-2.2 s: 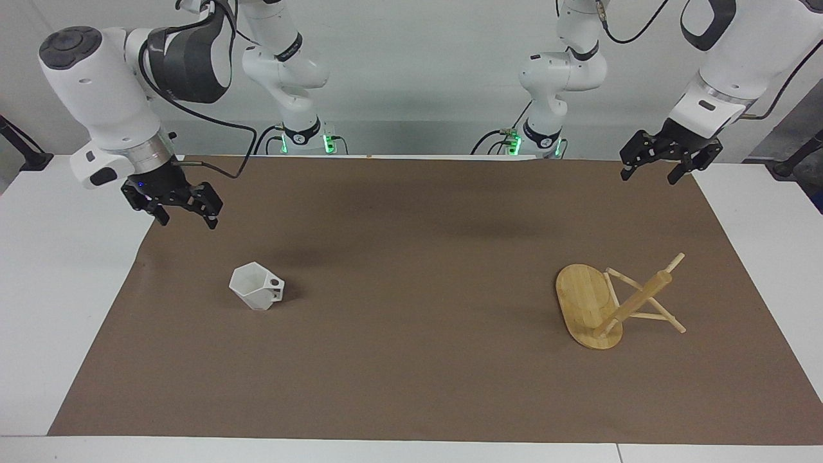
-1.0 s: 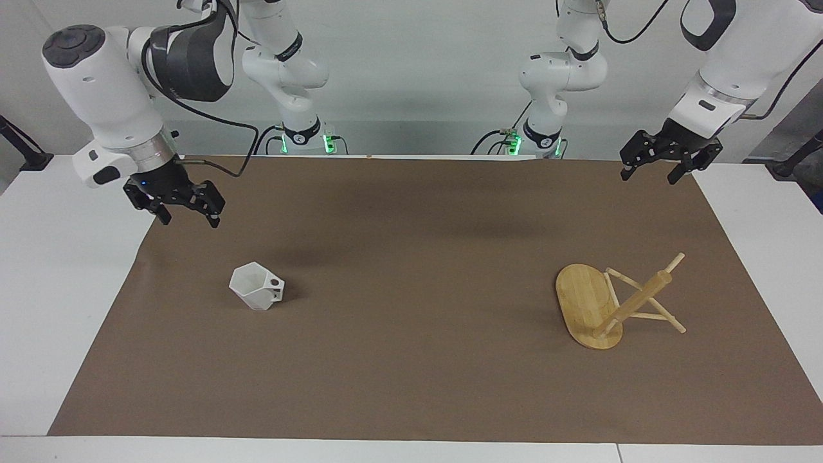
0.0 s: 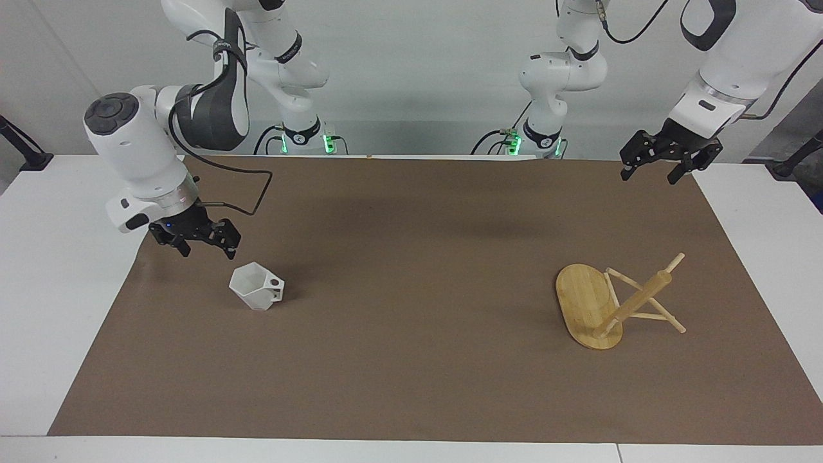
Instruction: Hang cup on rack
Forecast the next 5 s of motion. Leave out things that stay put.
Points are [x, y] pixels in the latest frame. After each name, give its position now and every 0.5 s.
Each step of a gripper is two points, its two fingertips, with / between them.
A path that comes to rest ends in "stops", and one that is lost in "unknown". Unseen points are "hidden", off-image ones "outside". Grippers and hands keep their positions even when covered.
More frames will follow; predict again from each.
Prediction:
white hexagonal cup: [256, 286] [256, 286] [256, 286] [256, 286] [257, 287] [254, 293] [252, 289] [290, 277] [364, 251] [418, 222] [457, 195]
robot's left gripper: [627, 177]/[670, 180] [627, 177]/[670, 180] [627, 177]/[670, 180] [627, 177]/[670, 180] [627, 177]/[670, 180] [627, 177]/[670, 180] [627, 177]/[670, 180] [627, 177]/[670, 180] [627, 177]/[670, 180] [621, 176]/[665, 180] [616, 184]/[652, 180]
robot's right gripper: [189, 254]/[231, 256] [198, 272]/[238, 274] [207, 285]/[245, 287] [213, 291]/[250, 292] [225, 293]/[246, 294] [235, 295]/[239, 295] [227, 287]/[231, 287] [265, 279]/[269, 279] [328, 262]/[333, 260] [393, 237]/[396, 234] [432, 215]/[436, 211]

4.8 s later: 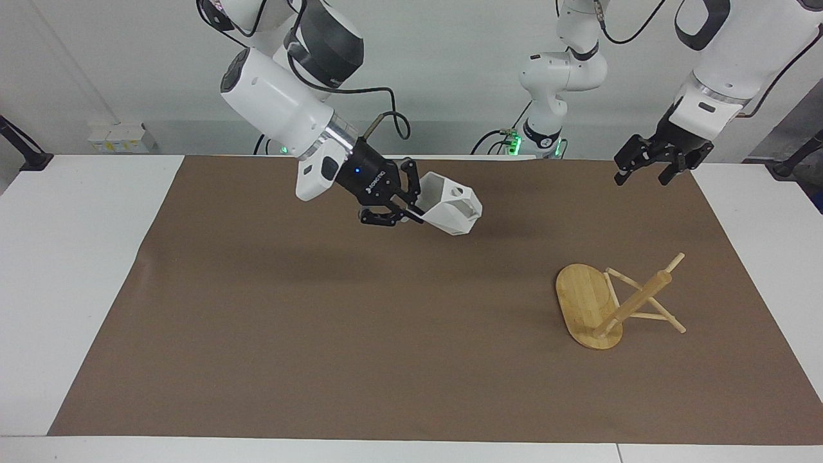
white hexagonal cup: [449, 203] [475, 179] [496, 171] [509, 164] stops
robot's left gripper: [621, 181]/[662, 181] [606, 196]/[628, 182] [605, 214]/[599, 184] [589, 209]/[568, 170] [553, 192]/[537, 151] [543, 187]/[528, 145] [539, 194]/[523, 152] [533, 196]/[517, 154] [522, 196]/[509, 163] stops
robot's right gripper: [420, 223]/[423, 219] [449, 201]/[451, 196] [470, 194]/[473, 189] [481, 189]/[484, 184] [487, 185]/[490, 180] [488, 185]/[490, 181] [487, 185]/[490, 181] [487, 185]/[490, 181] [487, 186]/[489, 182] [487, 186]/[490, 181] [488, 192]/[502, 171]

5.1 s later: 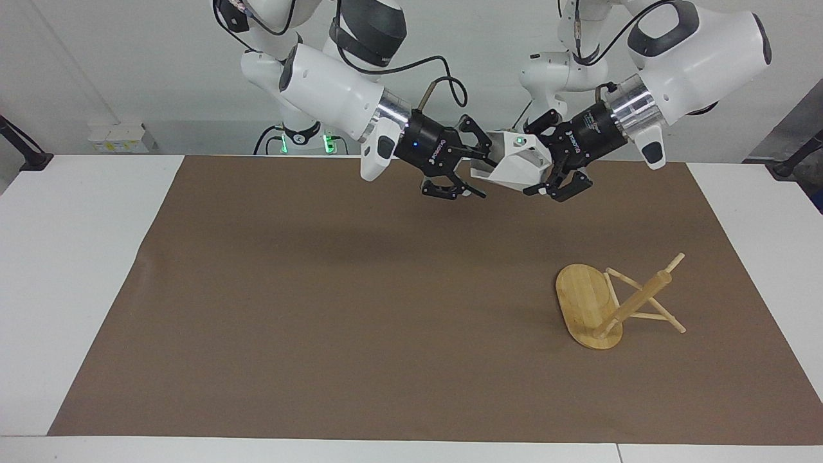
white hexagonal cup: [512, 161] [512, 161] [517, 166] [533, 214] [545, 243] [558, 260] [578, 266] [592, 273] [597, 275] [607, 277] [613, 291]
robot's left gripper: [524, 193]/[512, 162] [525, 194]/[512, 162] [534, 201]/[519, 169] [554, 233]/[529, 205] [567, 256]/[539, 232] [575, 266]/[547, 247] [592, 268]/[563, 252] [603, 273]/[573, 258] [608, 275]/[577, 262] [617, 276]/[587, 263] [618, 273]/[586, 260]
robot's right gripper: [485, 195]/[502, 170] [467, 208]/[497, 165] [453, 214]/[486, 174] [411, 234]/[443, 204] [344, 255]/[383, 243] [278, 247]/[321, 246] [236, 238]/[280, 243] [210, 222]/[258, 224] [218, 220]/[266, 217] [184, 218]/[232, 218] [161, 216]/[208, 218]

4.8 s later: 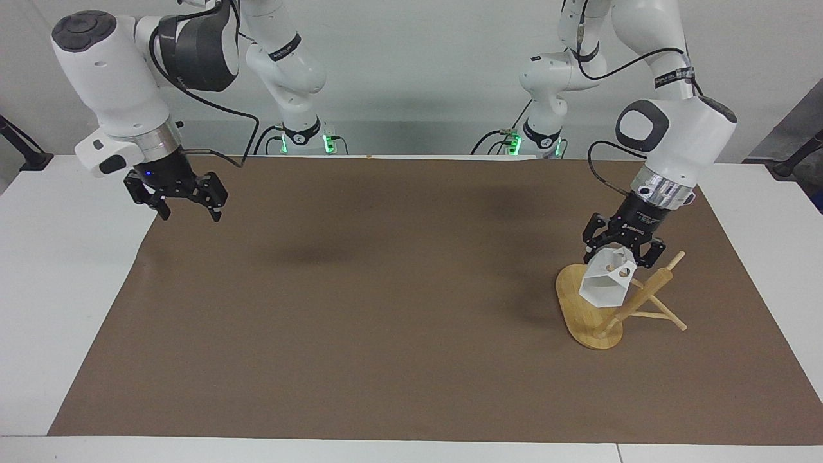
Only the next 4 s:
white hexagonal cup: [608, 277] [619, 309] [616, 303] stops
robot's left gripper: [618, 276]/[588, 263] [625, 267]/[585, 248] [630, 239]/[589, 217] [610, 218]/[578, 190] [604, 210]/[593, 185] [613, 204]/[627, 187] [622, 193]/[661, 187] [631, 174]/[678, 175] [626, 143]/[675, 147]
robot's right gripper: [169, 217]/[216, 218] [152, 214]/[198, 218] [138, 211]/[185, 215] stops

